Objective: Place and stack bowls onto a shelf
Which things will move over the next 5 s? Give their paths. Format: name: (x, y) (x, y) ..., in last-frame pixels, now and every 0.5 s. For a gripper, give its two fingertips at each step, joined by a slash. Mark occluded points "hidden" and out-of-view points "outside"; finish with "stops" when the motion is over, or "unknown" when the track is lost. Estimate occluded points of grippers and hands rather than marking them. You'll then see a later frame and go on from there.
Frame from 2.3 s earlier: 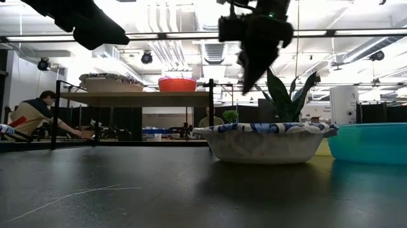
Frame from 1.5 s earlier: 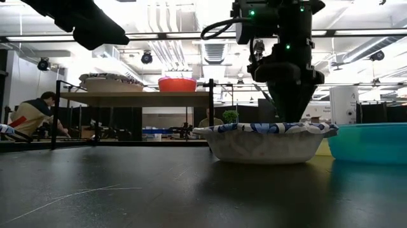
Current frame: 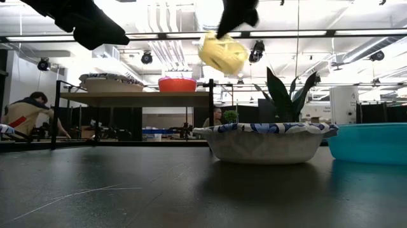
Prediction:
yellow plastic bowl: (223, 53) (186, 42) (186, 65) (180, 69) (180, 68) (181, 67) (181, 71) (181, 74) (181, 80) stops
left gripper: (130, 40)/(127, 44) (131, 41)/(128, 44) (130, 42)/(127, 46) (130, 42)/(127, 46) (129, 43)/(127, 47) (129, 43)/(127, 47) (129, 43)/(127, 47) (129, 43)/(127, 47) (129, 43)/(127, 48) (129, 43)/(127, 48) (120, 47)/(117, 51)
right gripper: (216, 38)/(219, 39) (179, 32)/(181, 34) (175, 53)/(177, 55) (174, 54)/(176, 56) (172, 52)/(174, 54) (171, 53)/(173, 55) (170, 53)/(175, 55) (168, 52)/(174, 54) (168, 57)/(171, 60) (174, 39)/(177, 41) (201, 39)/(205, 42)

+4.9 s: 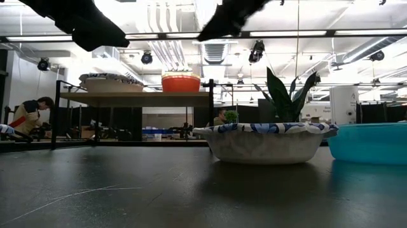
blue-patterned paper bowl: (0, 134) (0, 134) (0, 134) (0, 130) (0, 124) (0, 118) (51, 82) (102, 47) (117, 49) (115, 62) (114, 65)
left gripper: (130, 42)/(127, 46) (82, 66)/(77, 68) (35, 90)/(28, 89) (20, 99)/(13, 98) (12, 104)/(6, 103) (5, 109)/(0, 108) (48, 74)/(44, 73) (90, 38)/(87, 39) (103, 40)/(100, 41) (106, 45)/(103, 47) (107, 46)/(104, 46)
right gripper: (196, 39)/(200, 41) (221, 41)/(225, 44) (246, 43)/(249, 47) (251, 46)/(255, 50) (252, 49)/(255, 53) (252, 52)/(255, 56) (252, 53)/(255, 56) stops

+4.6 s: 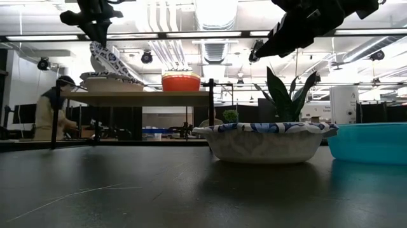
blue-patterned paper bowl: (114, 65) (114, 65) (111, 75) (111, 75) (111, 76) (111, 77) stops
left gripper: (106, 46)/(104, 47) (107, 46)/(104, 46) (107, 34)/(101, 34) (100, 49)/(95, 49) (93, 62)/(89, 62) (103, 54)/(100, 54) (118, 42)/(116, 43) (133, 25)/(130, 28) (131, 40)/(129, 44) stops
right gripper: (254, 54)/(258, 58) (254, 54)/(258, 58) (252, 53)/(256, 56) (251, 51)/(254, 55) (251, 51)/(254, 55) (251, 51)/(255, 55) (252, 51)/(255, 55) (257, 53)/(260, 57) (326, 74)/(330, 75) (389, 107)/(394, 109) (401, 133)/(406, 134)

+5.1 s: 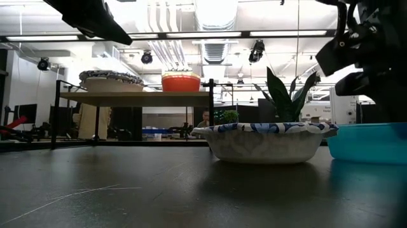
teal plastic bowl: (380, 143) (354, 111) (285, 44) (245, 34) (208, 26) (192, 47) (184, 67) (183, 68) (182, 77) stops
left gripper: (133, 41)/(130, 45) (133, 41)/(130, 45) (133, 41)/(130, 45) (133, 41)/(130, 45) (133, 41)/(130, 45) (133, 41)/(130, 45) (133, 41)/(130, 45) (133, 41)/(130, 45) (133, 41)/(130, 46) (132, 42)/(130, 46) (143, 22)/(141, 26)
right gripper: (401, 137)/(406, 139) (372, 102)/(375, 103) (293, 29)/(296, 30) (248, 23)/(250, 25) (207, 19)/(210, 23) (190, 39)/(192, 42) (181, 58)/(183, 61) (180, 49)/(183, 51) (171, 60)/(174, 63) (184, 42)/(186, 46) (228, 43)/(231, 47)

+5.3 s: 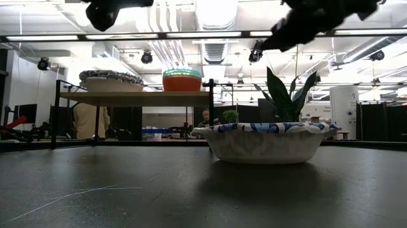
blue-patterned paper bowl: (265, 142) (265, 142) (265, 142) (271, 143) (266, 140) (230, 81) (149, 34) (127, 61) (120, 62) (117, 66) (115, 68)
left gripper: (154, 1)/(151, 6) (196, 32)/(192, 38) (230, 78)/(218, 85) (233, 118)/(223, 123) (220, 129)/(214, 133) (212, 63)/(206, 67) (128, 23)/(123, 25) (109, 47)/(106, 49) (104, 51)/(98, 52) (128, 40)/(121, 44) (141, 52)/(134, 54)
right gripper: (259, 46)/(262, 50) (274, 34)/(276, 38) (278, 32)/(280, 36) stops

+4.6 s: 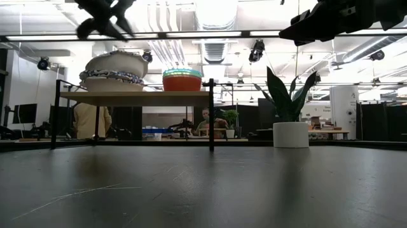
blue-patterned paper bowl: (116, 67) (115, 68) (109, 71) (108, 73) stops
left gripper: (135, 37)/(127, 41) (142, 56)/(135, 58) (135, 63)/(131, 64) (134, 50)/(131, 52) (135, 32)/(132, 36) (136, 0)/(130, 1) (126, 27)/(123, 33) (101, 35)/(99, 40) (94, 39)/(91, 44) (94, 45)/(92, 50) (93, 43)/(91, 48)
right gripper: (279, 32)/(280, 37) (279, 32)/(280, 37) (278, 32)/(280, 37) (282, 32)/(284, 36) (287, 32)/(289, 36) (302, 28)/(304, 34) (306, 28)/(308, 34) (316, 20)/(317, 25) (329, 11)/(330, 16) (327, 33)/(328, 38) (323, 50)/(324, 54)

